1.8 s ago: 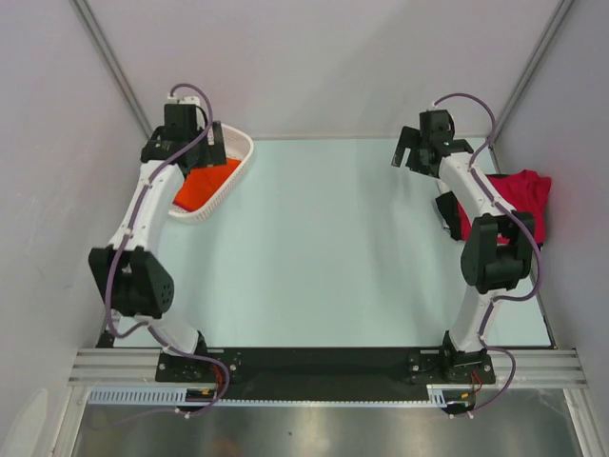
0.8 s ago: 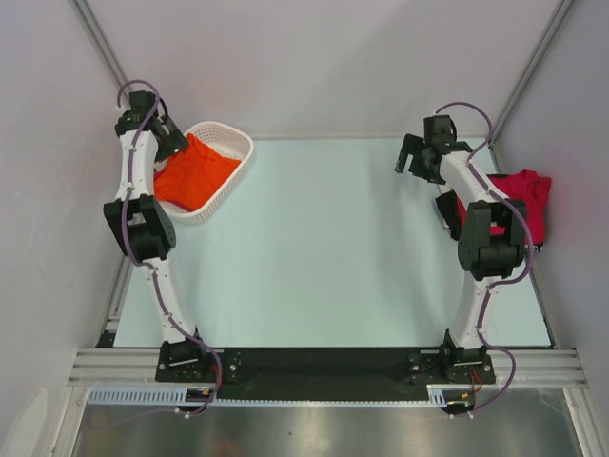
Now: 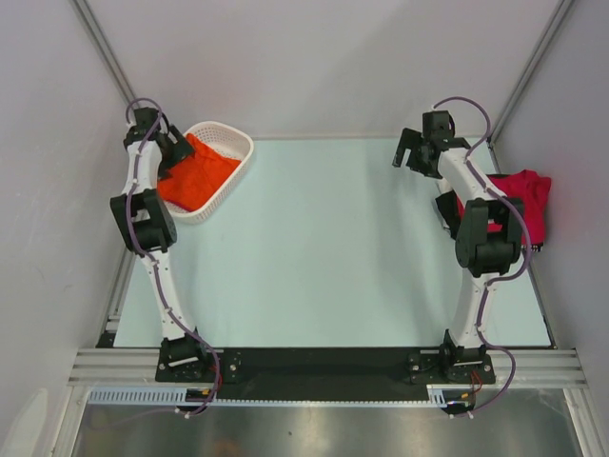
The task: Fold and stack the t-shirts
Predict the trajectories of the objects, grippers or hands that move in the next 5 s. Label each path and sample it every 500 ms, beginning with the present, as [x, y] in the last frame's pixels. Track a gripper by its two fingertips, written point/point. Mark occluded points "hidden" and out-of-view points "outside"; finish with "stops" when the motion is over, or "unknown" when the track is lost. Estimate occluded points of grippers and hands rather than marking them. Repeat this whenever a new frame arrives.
orange t-shirt: [196, 174] [197, 173] [205, 166] [213, 152] [268, 179] [325, 210] [335, 221] [342, 231] [347, 239] [347, 239] [315, 213]
robot's left gripper: [171, 175]/[192, 158] [158, 177]/[179, 164] [181, 181]/[181, 181] [199, 124]/[199, 124] [323, 135]/[323, 135] [325, 176]/[325, 176] [321, 183]/[325, 183] [294, 208]/[325, 208] [284, 232]/[313, 235] [294, 235]/[294, 235] [273, 162]/[273, 162]
robot's right gripper: [398, 165]/[425, 174] [399, 161]/[426, 171] [397, 158]/[424, 167] [388, 157]/[416, 165] [395, 169]/[425, 177] [416, 179]/[446, 189] [413, 182]/[443, 191] [408, 181]/[437, 190] [401, 176]/[431, 185] [402, 173]/[431, 182] [402, 178]/[431, 187]

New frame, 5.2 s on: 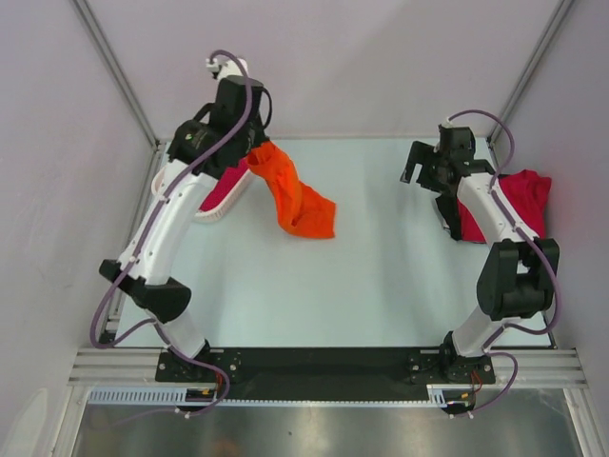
orange t-shirt: [296, 197] [204, 198] [321, 260] [367, 205] [311, 204] [306, 221] [306, 238] [305, 256] [298, 257] [296, 265] [296, 268]
robot's left gripper: [253, 130]/[253, 130] [197, 80]/[197, 80] [405, 173]/[405, 173] [343, 100]/[343, 100] [317, 103]/[317, 103] [428, 153]/[428, 153] [308, 99]/[308, 99] [232, 174]/[232, 174] [181, 187]/[208, 173] [219, 206]/[253, 193] [242, 238]/[275, 233]
robot's right gripper: [403, 179]/[432, 188] [400, 186]/[429, 195] [417, 190]/[447, 201] [418, 194]/[448, 206] [418, 194]/[448, 206] [419, 195]/[448, 207] [417, 197]/[447, 209] [412, 199]/[441, 211] [394, 207]/[422, 216] [379, 223]/[407, 230] [365, 259]/[388, 264]

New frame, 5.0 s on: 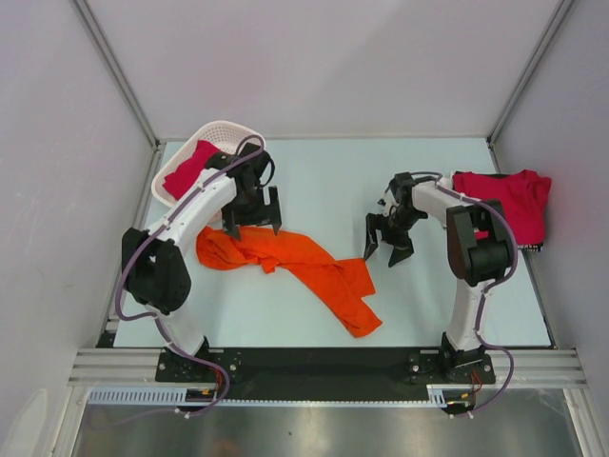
orange t-shirt: [296, 268] [296, 267] [297, 263] [305, 243] [315, 223] [321, 220] [321, 221] [321, 221] [321, 221] [318, 220] [308, 219]
robot's left gripper: [242, 238]/[275, 233] [240, 241]/[273, 237] [233, 231]/[266, 226] [239, 215]/[272, 210] [242, 209]/[274, 203] [246, 206]/[279, 202] [261, 240]/[289, 249] [251, 233]/[274, 250] [262, 244]/[268, 249] [261, 234]/[261, 234] [229, 201]/[229, 201]
robot's right gripper: [365, 259]/[388, 264] [356, 273]/[376, 276] [362, 267]/[362, 267] [373, 214]/[373, 214] [406, 160]/[406, 160] [395, 153]/[413, 156] [398, 166]/[424, 171] [396, 184]/[421, 188] [401, 180]/[426, 185] [402, 177]/[427, 183] [396, 176]/[420, 182]

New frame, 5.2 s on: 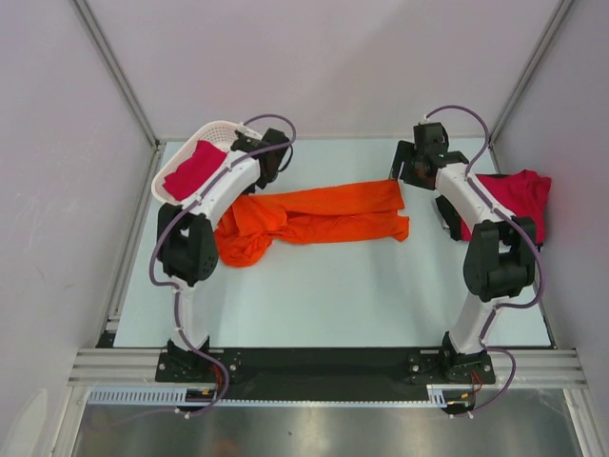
orange t-shirt: [304, 218] [301, 217] [303, 218] [303, 218] [303, 218] [305, 217] [305, 217] [305, 217] [305, 217] [307, 216] [313, 193]
robot's left gripper: [221, 191]/[221, 191] [206, 183]/[234, 187] [198, 198]/[228, 201] [195, 200]/[226, 204] [178, 181]/[209, 181] [230, 200]/[259, 202] [248, 221]/[269, 223] [256, 221]/[274, 223] [255, 216]/[273, 218] [257, 215]/[257, 215] [225, 134]/[225, 134]
robot's right gripper: [394, 177]/[417, 183] [396, 192]/[418, 199] [389, 206]/[398, 210] [386, 200]/[386, 200] [389, 187]/[389, 187] [386, 173]/[386, 173] [386, 173]/[386, 173] [385, 174]/[385, 174] [385, 175]/[385, 175] [387, 174]/[387, 174] [409, 113]/[409, 113]

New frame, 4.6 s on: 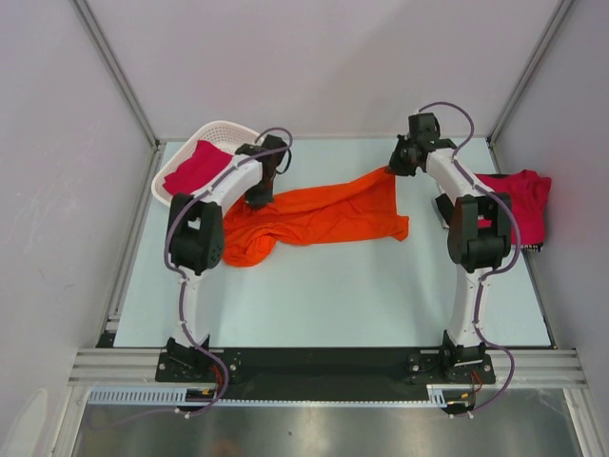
orange t-shirt: [307, 215] [314, 191] [324, 188] [337, 219] [341, 241] [336, 235] stops
white laundry basket: [208, 171] [208, 171] [208, 171] [208, 171] [208, 171] [205, 171] [194, 169] stops
crimson t-shirt: [207, 176] [207, 176] [207, 176] [207, 176] [207, 176] [203, 175] [194, 174] stops
robot's left gripper: [254, 210]/[254, 210] [221, 129]/[221, 129] [192, 154]/[192, 154] [192, 93]/[192, 93] [277, 174]/[277, 174] [260, 167]/[265, 167] [233, 170]/[259, 166] [247, 191]/[250, 190] [253, 178]/[272, 172] stops
robot's right gripper: [388, 171]/[388, 171] [414, 106]/[414, 106] [481, 144]/[481, 144] [500, 150]/[500, 150] [430, 188]/[430, 188] [409, 160]/[409, 160] [407, 160]/[436, 166] [412, 154]/[418, 156] [401, 161]/[420, 166] [421, 153]/[435, 162] [407, 158]/[418, 165]

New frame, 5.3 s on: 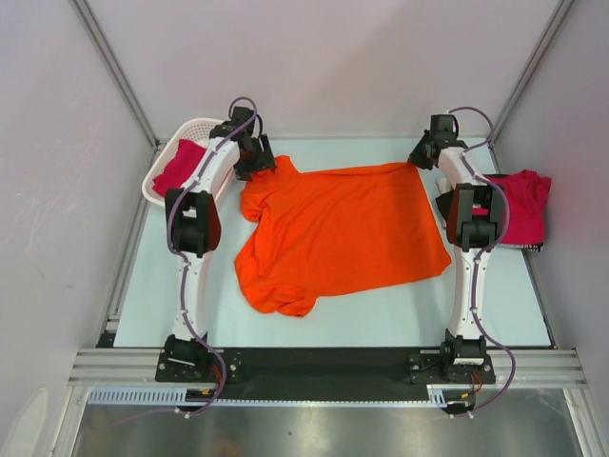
robot's left gripper: [252, 179]/[273, 172] [252, 178]/[277, 169] [265, 176]/[276, 170] [270, 170]/[270, 170] [250, 152]/[250, 152] [254, 179]/[254, 179] [254, 182]/[254, 182] [254, 184]/[254, 184] [252, 185]/[252, 185] [244, 178]/[244, 178] [236, 161]/[236, 161]
robot's right gripper: [409, 161]/[411, 162] [408, 162]/[408, 162] [409, 169]/[409, 169] [410, 169]/[410, 169] [414, 164]/[414, 164] [417, 173]/[417, 173] [410, 151]/[421, 160] [406, 162]/[409, 165] [408, 165]/[408, 165] [433, 144]/[433, 144] [427, 172]/[427, 172]

